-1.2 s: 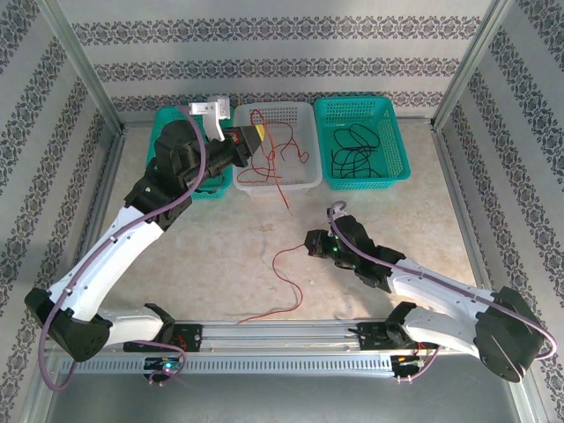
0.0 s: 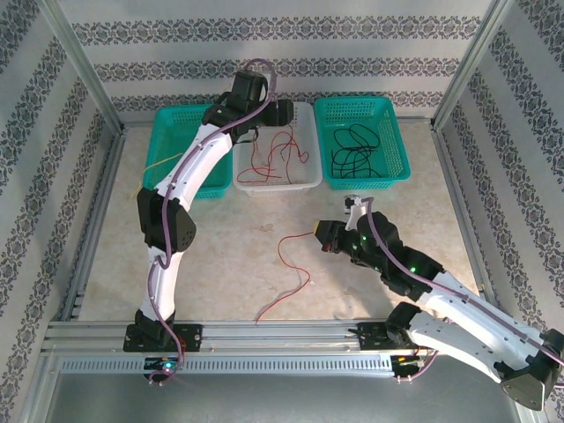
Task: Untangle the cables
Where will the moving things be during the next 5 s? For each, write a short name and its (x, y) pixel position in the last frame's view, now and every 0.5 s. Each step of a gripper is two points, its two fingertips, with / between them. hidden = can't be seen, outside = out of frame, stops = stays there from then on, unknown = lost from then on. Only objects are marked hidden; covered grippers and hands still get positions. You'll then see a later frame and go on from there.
red cable: (291, 272) (296, 250) (301, 225) (308, 214) (310, 208) (311, 171) (303, 117) (281, 115) (285, 154) stops
robot's left gripper: (262, 110)/(286, 110) (241, 134)/(263, 137) (278, 185)/(292, 199) (294, 199)/(300, 205) (301, 196)/(301, 196) (296, 163)/(296, 163) (290, 101)/(290, 101) (265, 98)/(272, 96) (236, 127)/(261, 120) (168, 187)/(201, 186) (158, 184)/(190, 180)
robot's right gripper: (315, 225)/(315, 225) (318, 201)/(318, 201) (325, 180)/(325, 180) (331, 168)/(332, 168) (340, 167)/(342, 167) (364, 190)/(376, 198) (359, 219)/(368, 228) (360, 223)/(368, 230) (371, 202)/(385, 211) (400, 211)/(430, 227) (399, 217)/(430, 230)

